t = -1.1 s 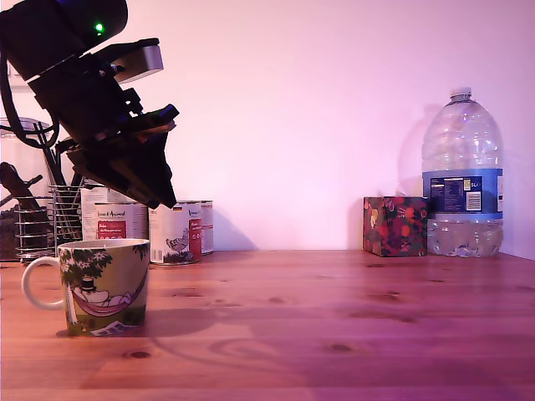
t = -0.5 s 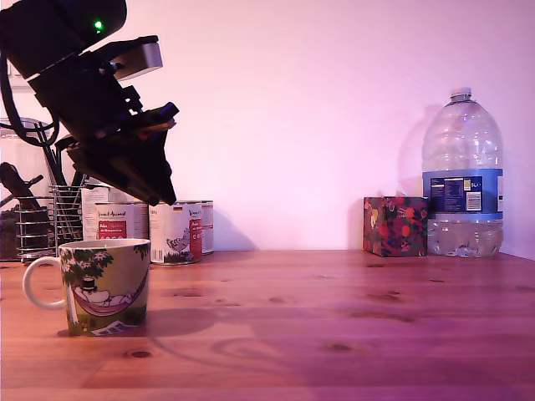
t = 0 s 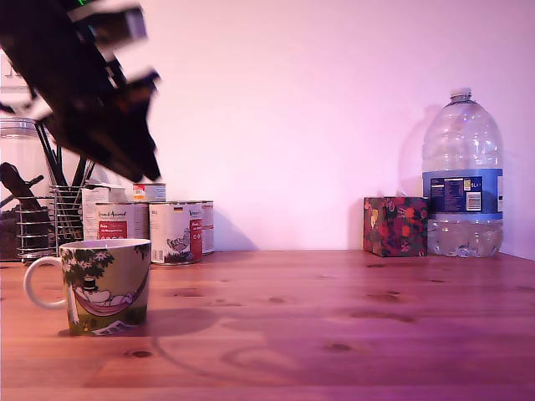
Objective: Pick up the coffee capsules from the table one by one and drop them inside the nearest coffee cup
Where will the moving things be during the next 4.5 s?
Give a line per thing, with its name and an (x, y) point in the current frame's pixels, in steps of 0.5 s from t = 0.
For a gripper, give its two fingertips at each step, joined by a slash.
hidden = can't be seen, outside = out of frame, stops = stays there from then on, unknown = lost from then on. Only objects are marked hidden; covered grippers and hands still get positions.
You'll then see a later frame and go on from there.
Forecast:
dark coffee capsule: (136, 157) (88, 165) (74, 181) (83, 202) (89, 211) (84, 212) hidden hidden hidden hidden
gripper: (128, 175)/(142, 173) (97, 186)/(112, 185) (77, 200)/(93, 199) (90, 216)/(105, 215) (88, 238)/(104, 237) (83, 241)/(99, 240) (90, 231)/(129, 229) (114, 217)/(131, 216) (108, 169)/(108, 169) (40, 136)/(41, 136)

